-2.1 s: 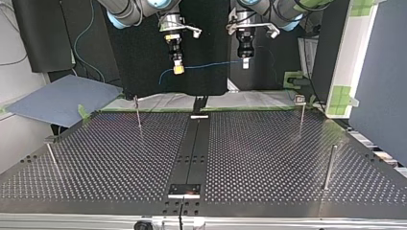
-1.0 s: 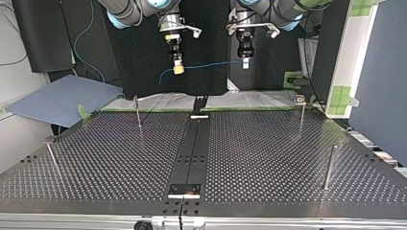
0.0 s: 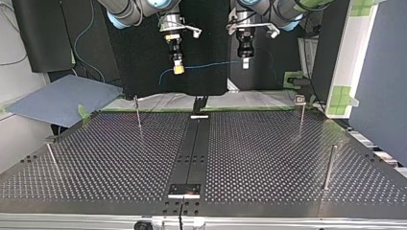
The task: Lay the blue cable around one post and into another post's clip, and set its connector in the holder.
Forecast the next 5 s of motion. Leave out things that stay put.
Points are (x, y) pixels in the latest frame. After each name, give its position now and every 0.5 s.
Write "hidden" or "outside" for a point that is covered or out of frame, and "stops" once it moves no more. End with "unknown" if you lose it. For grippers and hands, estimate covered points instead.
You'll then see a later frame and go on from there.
blue cable: (200, 67) (200, 67) (200, 67) (200, 66) (200, 64) (200, 63) (200, 63) (202, 67) (205, 79) (208, 90) (210, 97)
robot's left gripper: (245, 67) (245, 67) (245, 67) (245, 67) (246, 64) (246, 63) (246, 63) (249, 64) (258, 68) (266, 80) (279, 100)
robot's right gripper: (179, 70) (179, 70) (179, 70) (179, 70) (179, 66) (179, 66) (179, 66) (181, 69) (178, 87) (174, 97) (169, 102)

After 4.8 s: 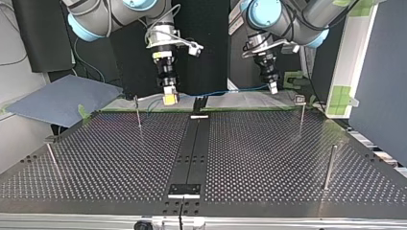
blue cable: (208, 94) (212, 101) (229, 95) (255, 97) (270, 106) (274, 117) (277, 128) (270, 140) (273, 138) (274, 139) (270, 139)
robot's left gripper: (273, 92) (289, 107) (308, 112) (345, 123) outside outside (396, 162) (381, 163) (376, 171) (366, 168) (358, 165)
robot's right gripper: (171, 99) (169, 106) (184, 99) (206, 95) (208, 111) (208, 121) (212, 128) (206, 140) (209, 142) (217, 142) (219, 140)

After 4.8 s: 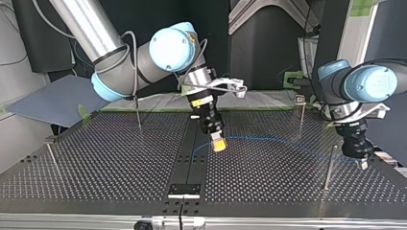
blue cable: (272, 139) (268, 140) (262, 144) (256, 149) (252, 151) (249, 146) (246, 142) (241, 140) (236, 138) (231, 134) (232, 128)
robot's left gripper: (363, 167) (355, 165) (345, 164) (335, 162) (332, 159) (327, 158) (331, 154) (330, 154) (327, 154) stops
robot's right gripper: (218, 142) (218, 141) (212, 147) (204, 149) (197, 145) (191, 135) (179, 126) (166, 120) (152, 113) (142, 104) (132, 96)

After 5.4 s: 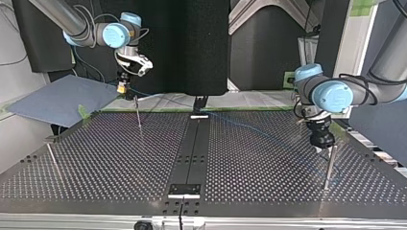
blue cable: (233, 123) (229, 119) (226, 110) (221, 113) (220, 118) (225, 115) (226, 116) (226, 118) stops
robot's left gripper: (325, 153) (325, 153) (324, 153) (323, 153) (322, 153) (319, 153) (317, 153) (316, 153) (315, 152) (314, 152) (316, 147)
robot's right gripper: (123, 87) (118, 75) (117, 58) (108, 63) (101, 78) (108, 83) (111, 84) (110, 81) stops

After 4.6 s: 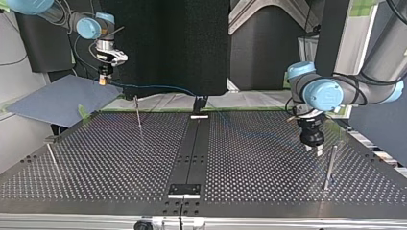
robot's left gripper: (314, 152) (319, 146) (332, 133) (336, 110) (365, 116) (382, 129) (370, 142) (362, 138) (349, 126) (349, 121) (352, 128)

